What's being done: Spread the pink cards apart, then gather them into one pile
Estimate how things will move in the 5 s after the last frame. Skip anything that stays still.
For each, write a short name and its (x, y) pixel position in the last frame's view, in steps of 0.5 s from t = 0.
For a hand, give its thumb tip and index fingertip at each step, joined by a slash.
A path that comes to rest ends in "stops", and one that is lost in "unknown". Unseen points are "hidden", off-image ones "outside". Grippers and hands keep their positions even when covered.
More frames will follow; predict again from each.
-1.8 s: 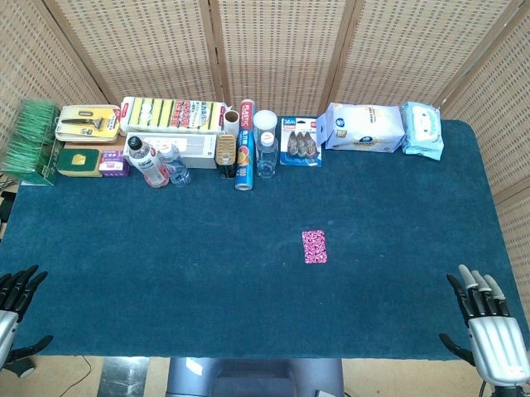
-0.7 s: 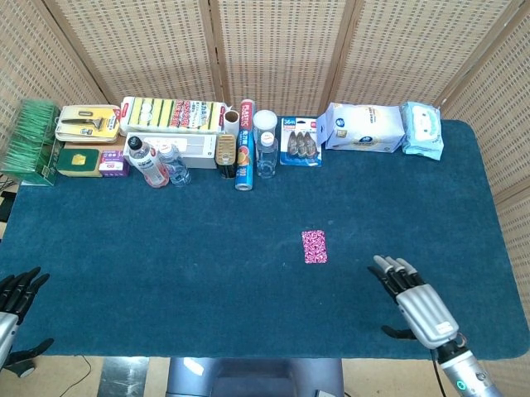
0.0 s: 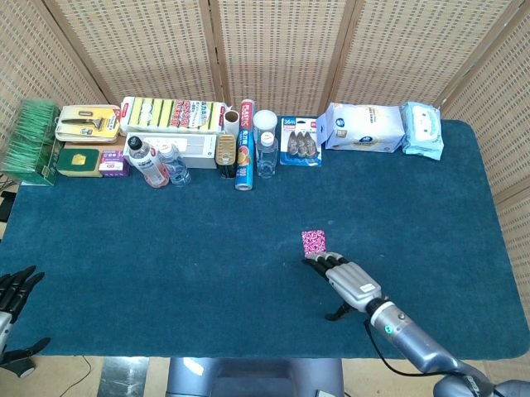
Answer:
pink patterned card: (315, 246) (315, 246) (317, 246) (327, 242) (338, 238) (342, 237) stops
pink patterned card: (315, 246) (315, 246) (317, 246) (320, 245) (320, 245) (320, 245) (320, 245) (320, 245) (320, 243) (324, 235) (326, 228)
right robot hand: (325, 317)/(302, 261) (318, 305)/(299, 252) (316, 297)/(301, 245) (326, 292)/(313, 239) (337, 285)/(327, 233) (345, 279)/(336, 228) (336, 286)/(326, 234) (327, 295)/(314, 243) (330, 296)/(315, 245) (332, 287)/(319, 236) (330, 278)/(320, 228)

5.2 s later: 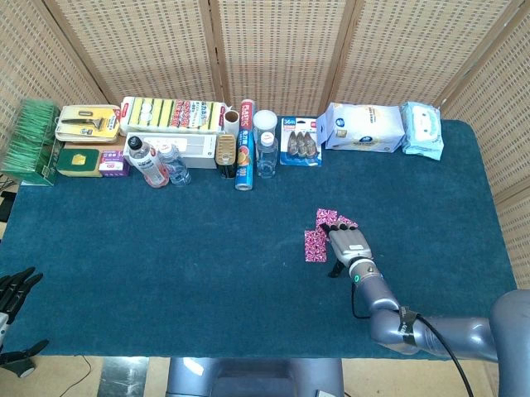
pink patterned card: (341, 232) (339, 228) (339, 228) (340, 227) (344, 227) (353, 226) stops
right robot hand: (329, 275)/(320, 225) (329, 268)/(322, 218) (322, 264)/(316, 213) (333, 269)/(327, 218) (344, 270)/(340, 219) (361, 267)/(360, 217) (351, 270)/(347, 219) (335, 275)/(326, 223) (347, 272)/(342, 221) (354, 276)/(347, 226) (354, 270)/(350, 219)

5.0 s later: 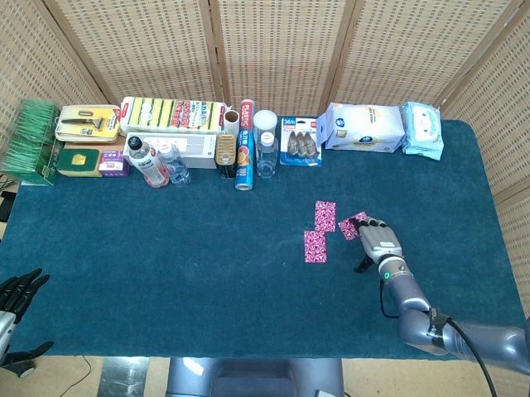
pink patterned card: (355, 226) (356, 231) (357, 237) stops
right robot hand: (354, 270)/(350, 219) (356, 276)/(349, 226) (362, 285)/(350, 233) (358, 265)/(355, 215) (343, 266)/(348, 218) (316, 273)/(314, 225) (317, 272)/(314, 224) (317, 272)/(314, 225) (317, 271)/(313, 226) stops

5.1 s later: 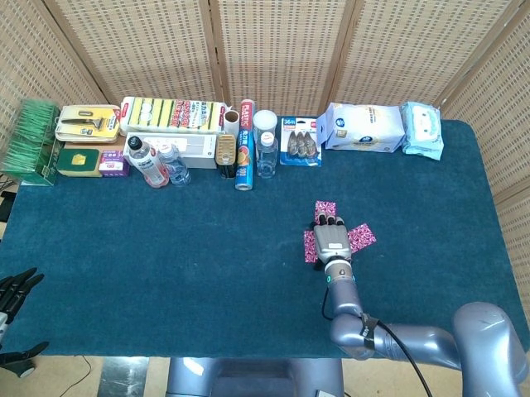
pink patterned card: (315, 246) (315, 246) (315, 246) (315, 246) (316, 246) (319, 246) (338, 236) (346, 238) (349, 237) (355, 236) (360, 236)
right robot hand: (316, 267)/(311, 223) (314, 266)/(311, 223) (313, 266)/(310, 223) (312, 264)/(308, 223) (313, 263)/(310, 223) (316, 262)/(314, 222) (334, 251)/(336, 213) (339, 251)/(347, 217) (340, 247)/(354, 215) (346, 245)/(361, 215) (350, 244)/(366, 216)

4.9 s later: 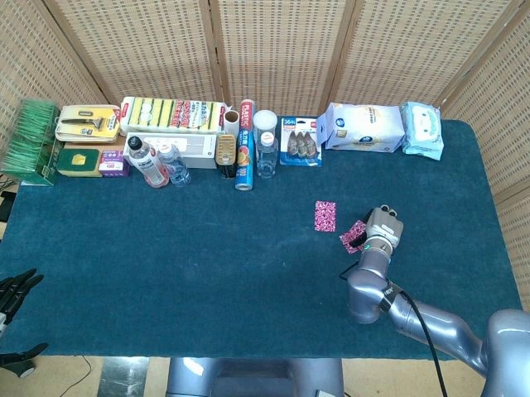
left robot hand: (47, 344)/(43, 275) (49, 344)/(45, 275) (48, 344)/(45, 275) (47, 344)/(43, 275) (47, 344)/(43, 275) (47, 343)/(42, 275) (47, 342)/(41, 275) (45, 342)/(38, 275) (43, 340)/(35, 273) (32, 335)/(14, 270) (31, 335)/(12, 269)
right robot hand: (350, 244)/(366, 216) (350, 246)/(366, 218) (352, 247)/(369, 218) (349, 249)/(366, 218) (348, 250)/(366, 219) (346, 251)/(365, 220) (335, 245)/(353, 212) (322, 240)/(337, 198) (318, 240)/(327, 195) (315, 237)/(323, 192) (315, 237)/(321, 193)

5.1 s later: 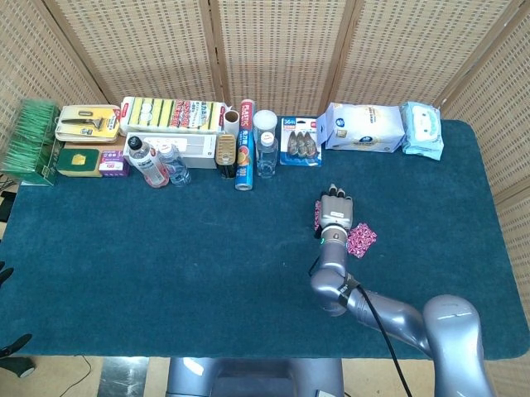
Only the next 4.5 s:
pink patterned card: (325, 216) (325, 216) (325, 218) (328, 216) (340, 217) (353, 229) (358, 234) (361, 237) stops
left robot hand: (31, 335)/(13, 269) (35, 336)/(20, 269) (36, 337)/(22, 269) (38, 337)/(24, 270) (39, 339)/(28, 271) (35, 342)/(25, 272) (34, 344)/(23, 274) (31, 346)/(19, 275) (29, 345)/(16, 275) (28, 344)/(15, 275)
right robot hand: (315, 237)/(321, 194) (316, 236)/(321, 194) (318, 235)/(323, 195) (321, 231)/(328, 194) (330, 230)/(342, 195) (343, 238)/(360, 206) (348, 241)/(367, 212) (351, 246)/(370, 217) stops

